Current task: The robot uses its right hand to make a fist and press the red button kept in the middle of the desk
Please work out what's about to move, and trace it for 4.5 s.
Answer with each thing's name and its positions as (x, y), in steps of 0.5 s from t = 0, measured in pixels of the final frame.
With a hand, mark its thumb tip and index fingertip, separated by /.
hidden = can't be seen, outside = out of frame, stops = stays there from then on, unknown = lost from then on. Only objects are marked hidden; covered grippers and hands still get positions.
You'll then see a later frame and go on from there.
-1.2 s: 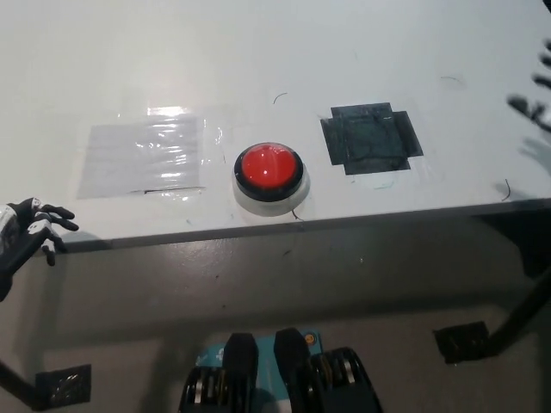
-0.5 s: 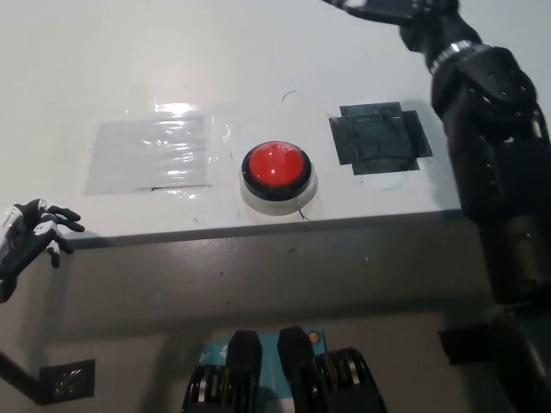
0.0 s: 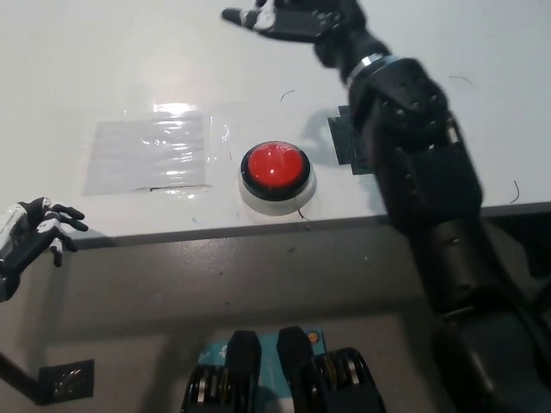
left robot hand: (75, 250)/(87, 229) (82, 237)/(92, 214) (82, 232)/(94, 211) (83, 227)/(93, 206) (82, 225)/(92, 205) (81, 233)/(91, 212) (79, 241)/(90, 218) (75, 244)/(88, 222) (72, 246)/(83, 224) (69, 246)/(80, 225)
right robot hand: (224, 14)/(263, 0) (196, 109)/(242, 96) (217, 139)/(254, 131) (226, 154)/(263, 147) (228, 157)/(267, 150) (234, 119)/(270, 113) (255, 69)/(290, 63) (343, 14)/(379, 7) (459, 65)/(493, 33) (513, 150)/(544, 108)

